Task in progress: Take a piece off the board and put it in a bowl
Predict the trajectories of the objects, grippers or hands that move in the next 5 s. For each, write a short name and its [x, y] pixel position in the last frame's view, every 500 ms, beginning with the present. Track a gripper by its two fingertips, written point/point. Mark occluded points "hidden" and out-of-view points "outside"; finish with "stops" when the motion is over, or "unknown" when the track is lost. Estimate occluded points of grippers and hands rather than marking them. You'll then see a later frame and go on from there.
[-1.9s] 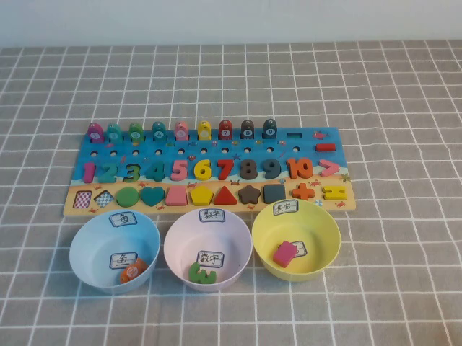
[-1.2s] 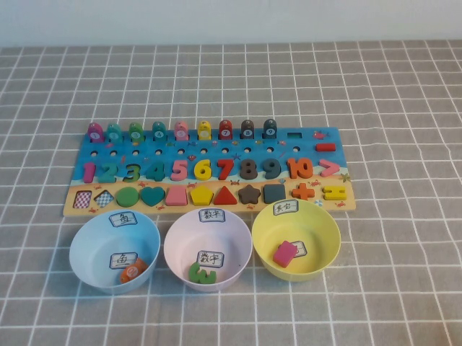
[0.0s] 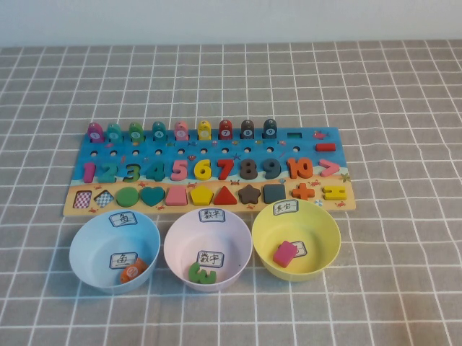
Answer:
orange number 10 piece: [300, 168] [300, 168] [300, 168] [300, 168] [300, 168] [300, 168] [300, 168] [300, 168] [299, 166] [295, 159] [273, 138]
robot's right gripper: outside outside [449, 204]/[449, 204] [330, 177]/[331, 177] [280, 156]/[300, 155] [283, 163]/[307, 162] [290, 167]/[314, 166] [291, 173]/[314, 172] [292, 173]/[313, 172] [287, 151]/[306, 150] [278, 127]/[298, 126]

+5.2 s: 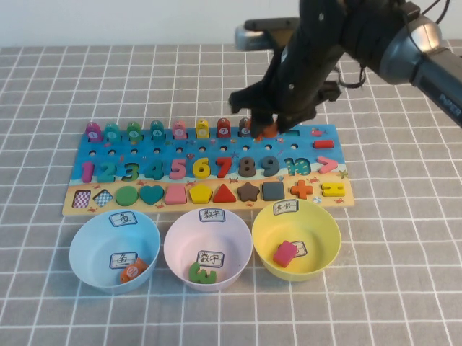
orange number 10 piece: [264, 130] [219, 224] [219, 257] [215, 266] [215, 263] [216, 265] [219, 260] [223, 252] stops
robot's right gripper: [255, 134]/[276, 132] [206, 232]/[227, 221] [216, 259]/[237, 246] [209, 273]/[229, 260] [212, 265]/[231, 252] [212, 268]/[231, 255] [209, 269]/[233, 253] [209, 257]/[236, 239] [306, 191]/[307, 191] [396, 231]/[396, 231] [407, 243]/[408, 243]

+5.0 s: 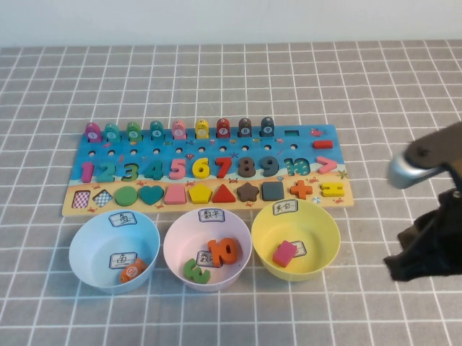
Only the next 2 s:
robot's right gripper: [407, 243]/[408, 243] outside outside outside outside

